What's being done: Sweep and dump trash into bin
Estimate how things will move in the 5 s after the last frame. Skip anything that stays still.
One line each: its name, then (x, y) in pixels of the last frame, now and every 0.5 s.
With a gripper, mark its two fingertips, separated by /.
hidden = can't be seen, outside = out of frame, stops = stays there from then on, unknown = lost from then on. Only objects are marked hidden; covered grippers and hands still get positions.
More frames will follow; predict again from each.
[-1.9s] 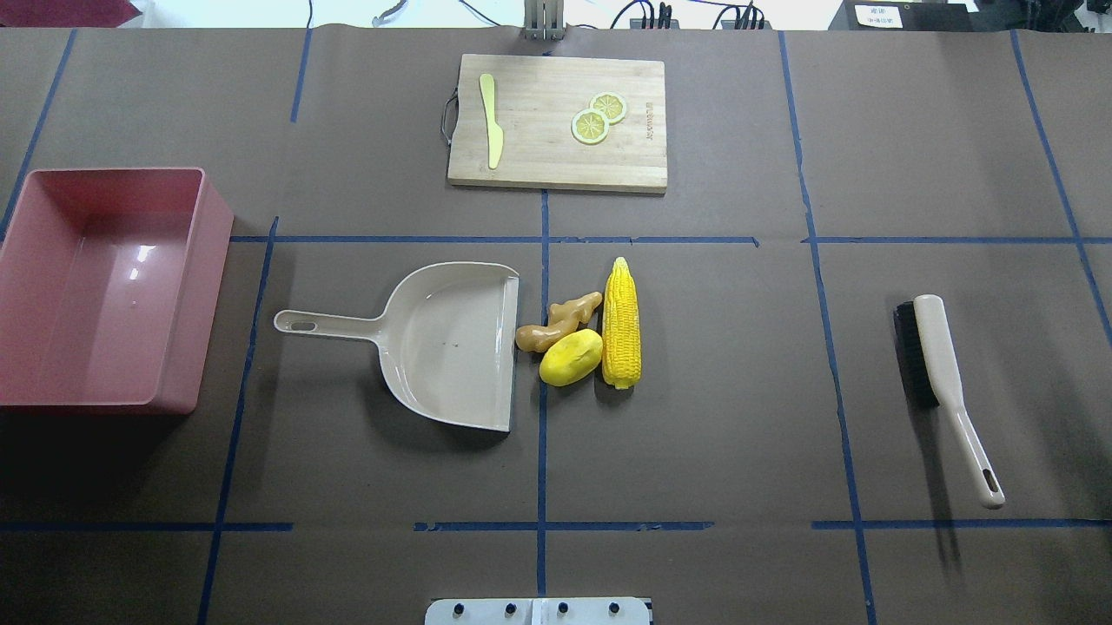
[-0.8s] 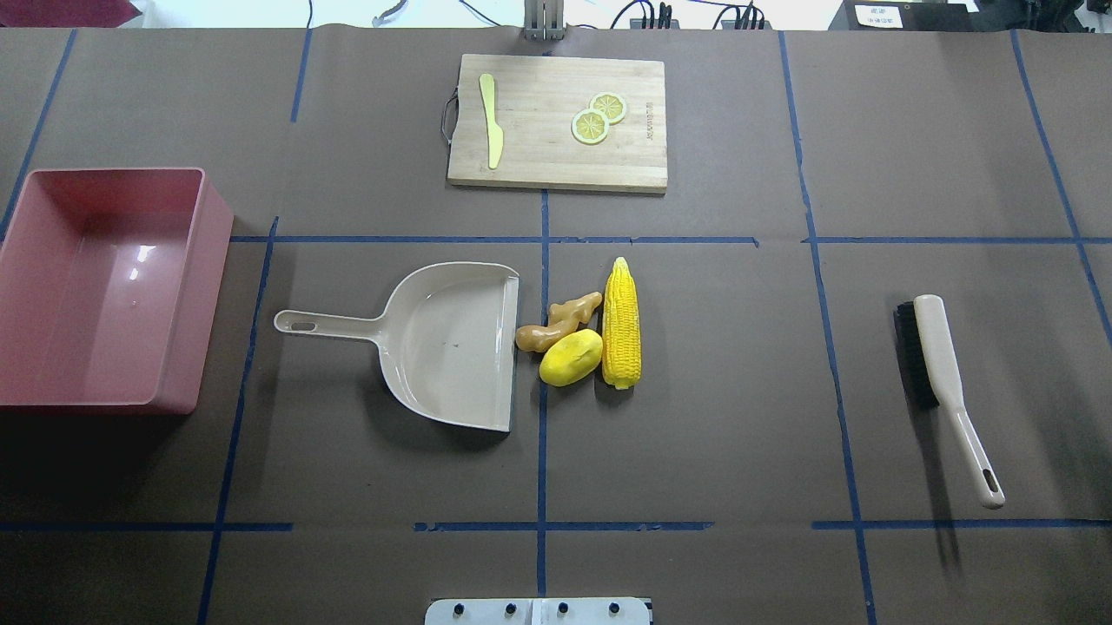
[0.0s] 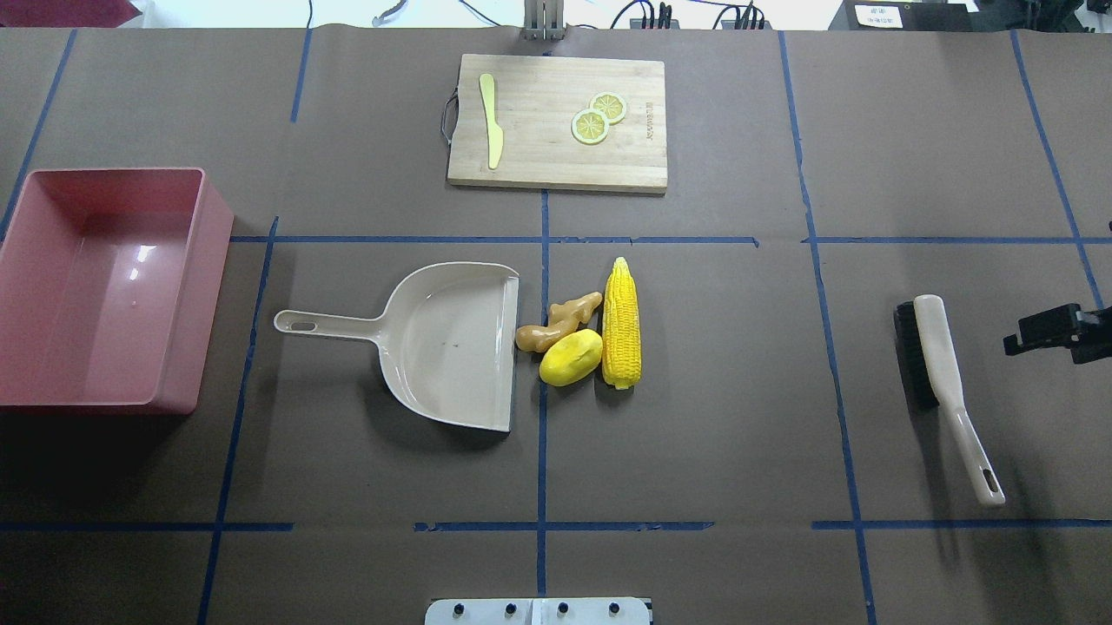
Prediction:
beige brush with black bristles: (942, 382) (942, 382) (942, 382) (940, 382) (933, 375) (897, 370) (835, 382) (771, 386) (759, 388) (755, 393) (750, 394)
robot's left gripper: outside outside outside outside outside (95, 182)/(126, 225) (257, 214)/(288, 261) (319, 275)/(339, 331) (324, 288)/(329, 349) (342, 318)/(343, 377) (351, 333)/(351, 355)
robot's right gripper: (1008, 346)/(1070, 353) (955, 398)/(1020, 406) (912, 438)/(976, 446) (924, 453)/(964, 458) (930, 451)/(950, 454) (895, 446)/(914, 448) (839, 463)/(858, 463) (772, 464)/(792, 463) (762, 467)/(782, 466) stops

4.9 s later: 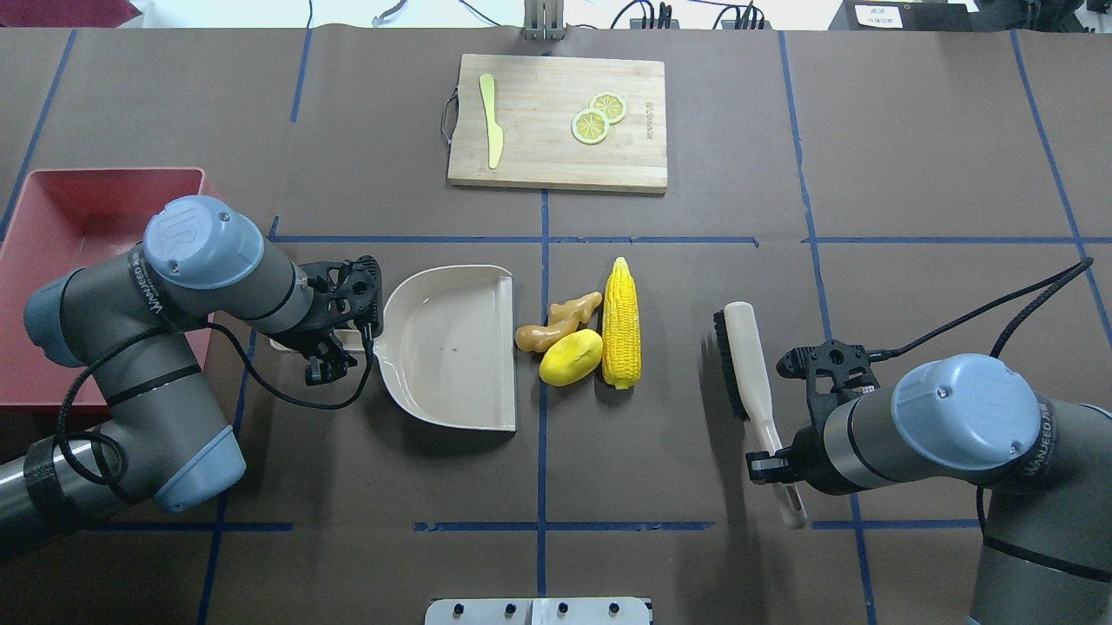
beige dustpan: (431, 345) (438, 327) (443, 328) (465, 330) (488, 332) (516, 332) (538, 332) (543, 330) (547, 327) (552, 315) (513, 283)
beige brush with black bristles: (752, 394) (741, 394) (716, 396) (676, 395) (637, 394) (605, 390) (589, 385) (586, 381) (593, 371) (686, 358) (783, 352)
yellow corn cob: (620, 325) (620, 325) (620, 324) (605, 320) (590, 315) (585, 301) (591, 287) (595, 282) (594, 277) (593, 264) (553, 232)
brown ginger root: (558, 325) (558, 325) (557, 324) (551, 317) (545, 310) (545, 306) (549, 304) (547, 301) (546, 296) (544, 282) (504, 251)
yellow potato: (570, 358) (570, 358) (569, 358) (555, 369) (540, 380) (533, 375) (533, 359) (532, 353) (535, 349) (538, 337) (499, 308)
robot's left gripper: (350, 335)/(351, 364) (353, 311)/(352, 333) (356, 312)/(354, 334) (368, 309)/(366, 331) (387, 315)/(386, 337) (435, 329)/(437, 351) (451, 330)/(453, 352) (463, 333)/(465, 354) (466, 332)/(469, 353) (469, 324)/(474, 346) (467, 308)/(472, 329)
robot's right gripper: (758, 473)/(777, 472) (749, 472)/(769, 470) (723, 473)/(743, 472) (698, 485)/(717, 483) (644, 475)/(663, 472) (596, 464)/(614, 461) (579, 460)/(598, 458) (575, 458)/(594, 456) (583, 450)/(602, 449) (662, 452)/(683, 451) (764, 430)/(785, 431)

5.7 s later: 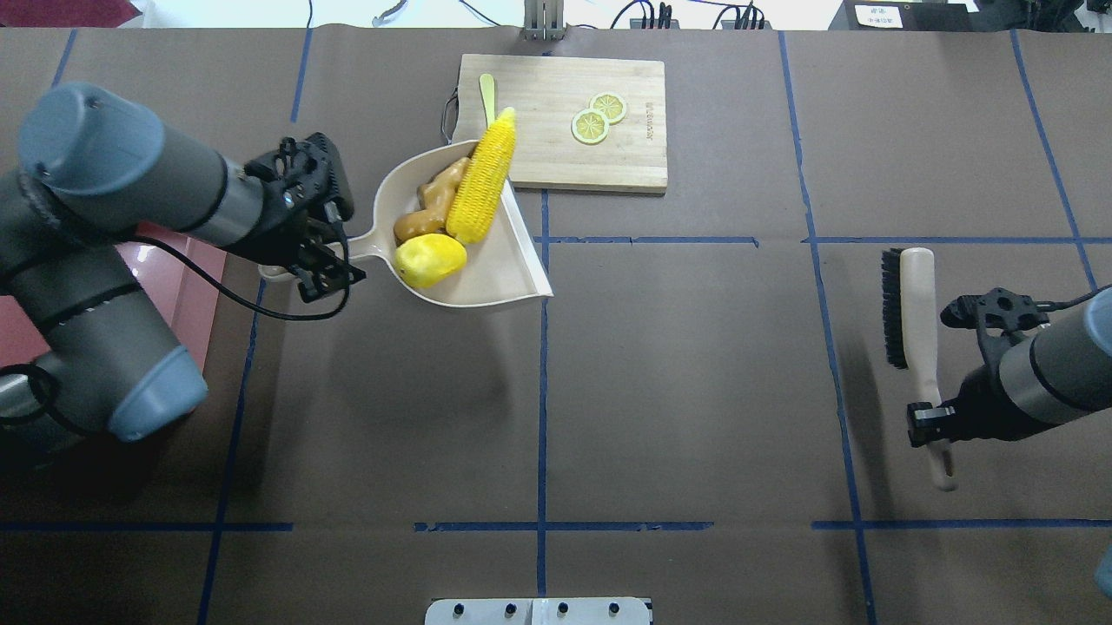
beige dustpan: (443, 231) (253, 178) (75, 167) (4, 173) (3, 182) (0, 182) (40, 169) (214, 201) (385, 313) (452, 355) (454, 358)
beige brush with black bristles: (917, 345) (990, 364) (1025, 359) (1027, 359) (1027, 359) (1025, 359) (1023, 357) (1018, 354) (1012, 350) (1006, 345) (1002, 345)
yellow corn cob: (483, 179) (309, 126) (136, 114) (50, 129) (157, 211) (180, 226) stops
brown ginger root: (434, 201) (254, 148) (75, 133) (4, 127) (19, 193) (105, 299) stops
yellow potato: (429, 260) (241, 212) (56, 205) (3, 211) (49, 276) (133, 348) (141, 322) stops
robot's left gripper: (349, 254)/(355, 275) (155, 197)/(159, 220) outside outside outside outside outside (119, 193)/(115, 218) (306, 305)/(303, 328) (372, 340)/(370, 363) (371, 329)/(368, 359)
robot's right gripper: (907, 437)/(928, 437) (984, 451)/(1003, 451) (1018, 445)/(1038, 445) (1021, 445)/(1040, 445) (1020, 445)/(1040, 445) (1020, 445)/(1039, 444) (1017, 443)/(1036, 443) (1012, 440)/(1031, 440) (1007, 437)/(1026, 437) (999, 432)/(1017, 432) (994, 429)/(1013, 429)

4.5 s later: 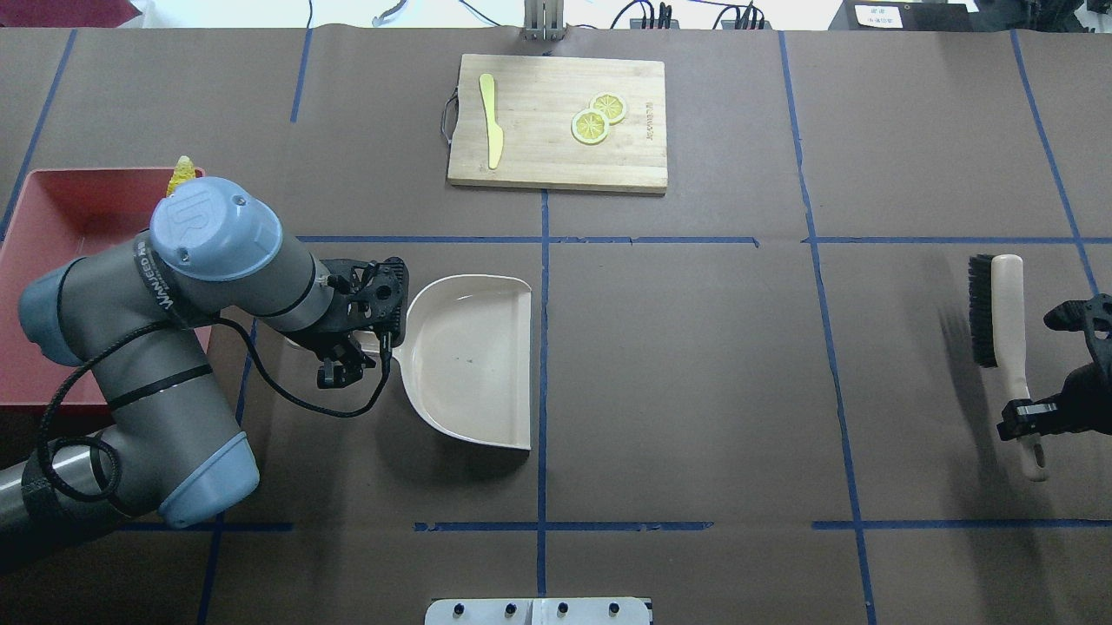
beige brush with black bristles: (1006, 345) (1002, 345) (998, 347) (995, 356) (993, 365) stops
robot's left gripper: (370, 340)/(368, 363) (372, 335)/(370, 360) (331, 271)/(329, 339) (263, 231)/(267, 302) (262, 229)/(270, 299) (257, 227)/(267, 298) (106, 196)/(138, 259) outside outside outside outside
robot's right gripper: (999, 432)/(1018, 432) (994, 430)/(1013, 429) (993, 429)/(1011, 428) (995, 435)/(1014, 434) (987, 435)/(1023, 434) (979, 423)/(1043, 421) (1033, 368)/(1097, 376) outside outside outside outside

